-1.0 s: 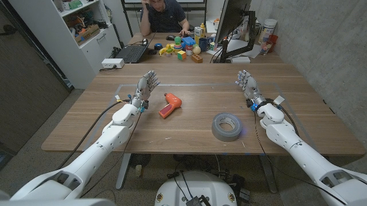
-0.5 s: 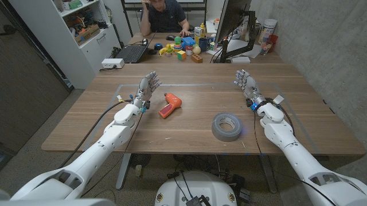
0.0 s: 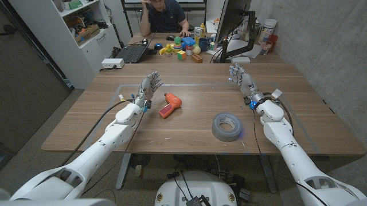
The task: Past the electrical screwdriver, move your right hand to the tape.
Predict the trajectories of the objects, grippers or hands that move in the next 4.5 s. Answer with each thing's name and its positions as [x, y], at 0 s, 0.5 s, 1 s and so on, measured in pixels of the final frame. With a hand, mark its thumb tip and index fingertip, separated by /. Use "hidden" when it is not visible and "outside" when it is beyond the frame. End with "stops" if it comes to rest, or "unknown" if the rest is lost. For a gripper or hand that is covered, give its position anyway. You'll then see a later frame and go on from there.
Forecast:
left robot hand: [149, 78]/[157, 72] [150, 78]/[158, 72] [151, 78]/[160, 72] [153, 77]/[162, 72] [154, 77]/[163, 72] stops
right robot hand: [231, 68]/[237, 64] [219, 68]/[221, 62] [207, 70]/[204, 65] [199, 83]/[200, 75] [197, 96]/[201, 83] [195, 106]/[201, 90] [198, 115]/[205, 97] [203, 120]/[209, 103] [205, 124]/[212, 107] [205, 125]/[212, 107]

